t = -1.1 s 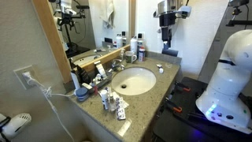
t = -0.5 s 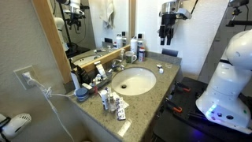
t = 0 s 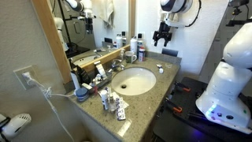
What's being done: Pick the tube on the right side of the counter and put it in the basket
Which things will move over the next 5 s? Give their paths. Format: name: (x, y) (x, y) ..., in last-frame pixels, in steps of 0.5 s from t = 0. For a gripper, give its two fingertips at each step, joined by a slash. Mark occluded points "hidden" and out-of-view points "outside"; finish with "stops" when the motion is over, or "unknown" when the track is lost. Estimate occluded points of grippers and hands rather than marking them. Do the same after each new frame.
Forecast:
small toothpaste tube with white cap: (160, 68) (160, 68) (160, 68) (160, 68) (160, 68) (159, 68) (148, 63) (139, 57) (129, 59) (119, 65) (113, 68)
gripper: (164, 46)/(156, 46) (162, 57)/(153, 56) (164, 67)/(154, 66) (166, 71)/(157, 70) (164, 71)/(160, 71) (161, 70)/(157, 70) (151, 66)/(147, 67) (141, 59)/(137, 60) (131, 60)/(128, 62) (122, 65)/(121, 68) (117, 70)/(117, 72)

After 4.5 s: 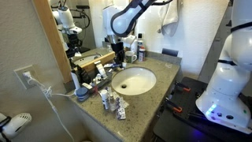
small toothpaste tube with white cap: (119, 65) (113, 68) (108, 71) (107, 71) (105, 71) (104, 71) (104, 72) stops
gripper: (123, 65)/(121, 68) (117, 69)/(117, 72) (110, 69)/(111, 72) (104, 70)/(104, 74) (104, 70)/(105, 73) (108, 67)/(107, 71) (108, 69)/(108, 72) (108, 68)/(107, 74) (109, 66)/(107, 74) (112, 58)/(108, 63) (121, 45)/(114, 46)

